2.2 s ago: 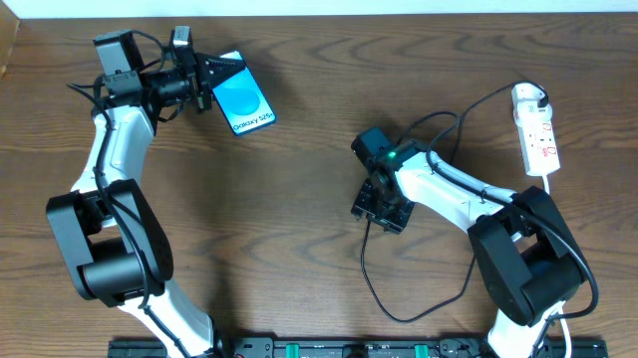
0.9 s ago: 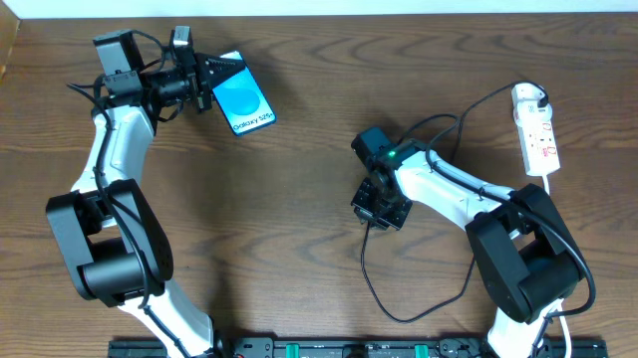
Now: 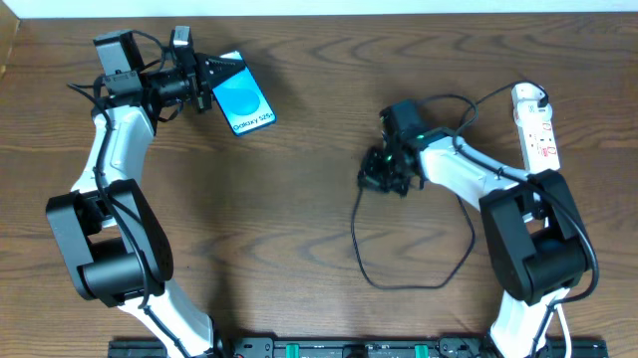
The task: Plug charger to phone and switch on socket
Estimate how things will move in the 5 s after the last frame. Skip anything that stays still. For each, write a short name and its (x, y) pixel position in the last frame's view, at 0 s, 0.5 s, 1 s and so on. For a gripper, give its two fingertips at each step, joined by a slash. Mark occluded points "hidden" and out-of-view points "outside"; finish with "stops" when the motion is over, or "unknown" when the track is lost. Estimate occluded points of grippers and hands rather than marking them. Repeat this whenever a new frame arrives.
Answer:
blue-screen smartphone: (241, 93) (241, 92) (253, 80) (264, 71) (272, 72) (275, 72) stops
black charging cable: (434, 203) (409, 187) (403, 187) (398, 186) (395, 182) stops
robot's left gripper: (243, 67)/(243, 65) (242, 65)/(242, 64) (262, 42)/(262, 41) (280, 38)/(280, 37) (285, 39)/(285, 38) (287, 38)/(287, 38) (288, 38)/(288, 37) (287, 38)/(287, 37) (288, 40)/(288, 40) (288, 40)/(288, 39) (294, 41)/(294, 40)
robot's right gripper: (358, 181)/(358, 181) (316, 141)/(316, 141) (294, 163)/(294, 163) (292, 156)/(292, 156) (289, 147)/(289, 147) (288, 144)/(288, 144) stops

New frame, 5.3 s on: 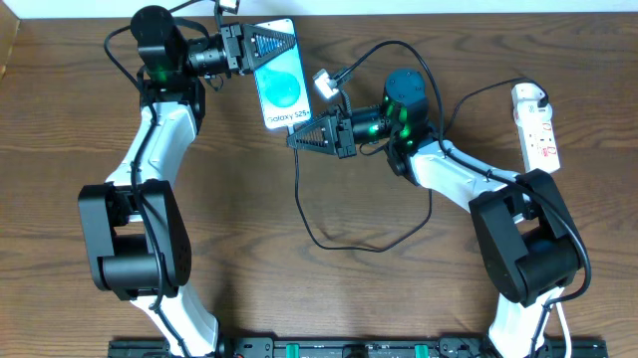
blue-screen smartphone: (280, 75) (278, 76) (276, 78) (276, 80) (283, 82) (291, 88) (305, 117) (326, 145) (337, 160) (337, 171) (336, 175)
black charging cable: (394, 181) (393, 182) (392, 182) (391, 183) (393, 184) (397, 186) (407, 197) (417, 208) (423, 215) (425, 219) (425, 220)
robot's left gripper: (294, 41)/(294, 41) (298, 46)/(298, 46) (292, 47)/(292, 47) (288, 46)/(288, 46) (289, 47)/(289, 47) (306, 52)/(306, 51) (306, 95)/(307, 94) (340, 123)/(342, 123) (344, 139)/(345, 139) (344, 153)/(345, 153) (343, 155)/(345, 155)
robot's right gripper: (288, 140)/(288, 140) (289, 140)/(289, 128) (325, 121)/(321, 100) (360, 101)/(370, 119) (395, 105)/(429, 121) (425, 82)/(469, 94) (426, 83)/(471, 95) (426, 85)/(470, 97) stops

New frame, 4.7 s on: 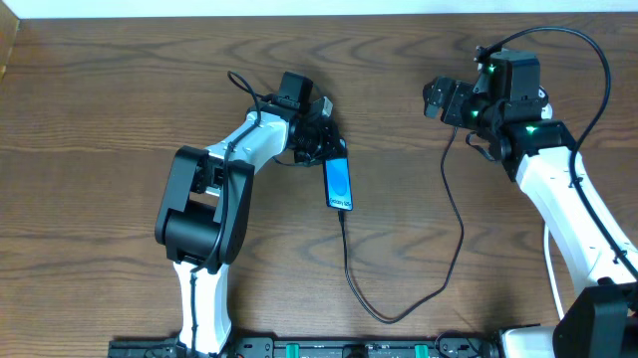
robot's left gripper: (343, 155)/(345, 155) (342, 156)/(343, 155) (339, 158)/(342, 157) (339, 159)/(343, 157) (334, 159)/(356, 150) (327, 161)/(355, 150) (319, 160)/(349, 150) (296, 158)/(327, 146) (236, 138)/(272, 126) (221, 116)/(261, 105) (220, 117)/(261, 105)

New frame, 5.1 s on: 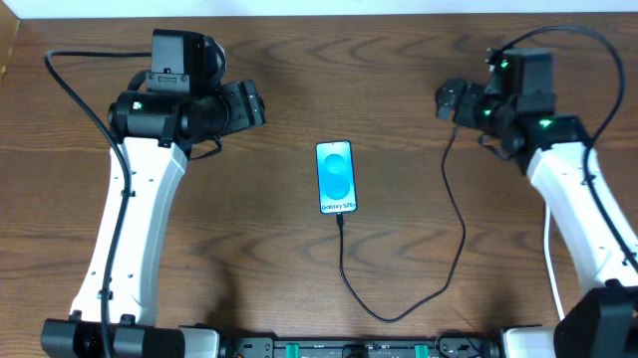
robot's right gripper: (442, 92)/(487, 105) (542, 50)/(595, 69) (574, 80)/(615, 101) (539, 100)/(573, 116) (525, 98)/(557, 113) (520, 99)/(554, 113) (513, 107)/(548, 120) (512, 110)/(546, 124) (511, 108)/(545, 123) (511, 109)/(543, 124) (509, 114)/(543, 132)

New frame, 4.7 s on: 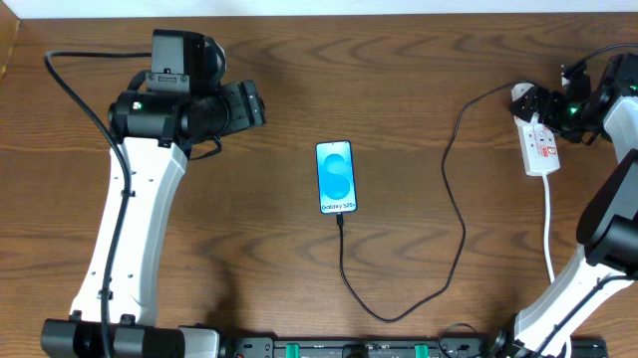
robot's left gripper: (220, 117)/(261, 105) (220, 117)/(261, 105) (220, 117)/(261, 105) (220, 117)/(261, 105) (220, 117)/(261, 105) (220, 117)/(261, 105) (220, 117)/(261, 105) (213, 98)/(255, 87) (203, 116)/(246, 106) (197, 156)/(239, 151) (192, 188)/(232, 184)
robot's right gripper: (511, 109)/(543, 125) (522, 107)/(560, 126) (555, 71)/(600, 91) (559, 64)/(606, 81) stops

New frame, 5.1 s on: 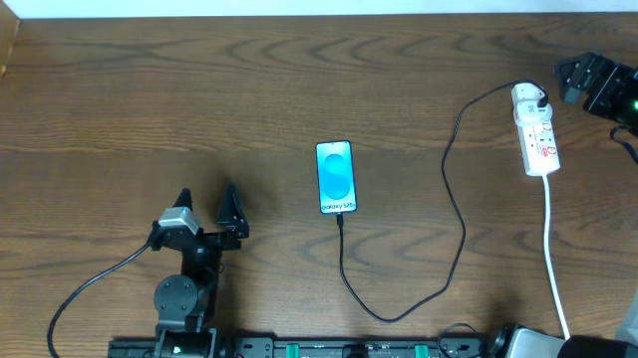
robot's left gripper: (189, 190)/(229, 186) (187, 204)/(228, 198) (178, 205)/(221, 199) stops
robot's right gripper: (558, 64)/(606, 81) (558, 64)/(606, 81) (558, 64)/(606, 81) (558, 64)/(606, 81) (558, 64)/(606, 81) (558, 64)/(606, 81) (562, 65)/(610, 83) (543, 109)/(593, 123) (508, 163)/(557, 169) (499, 184)/(547, 190) (491, 191)/(542, 198)

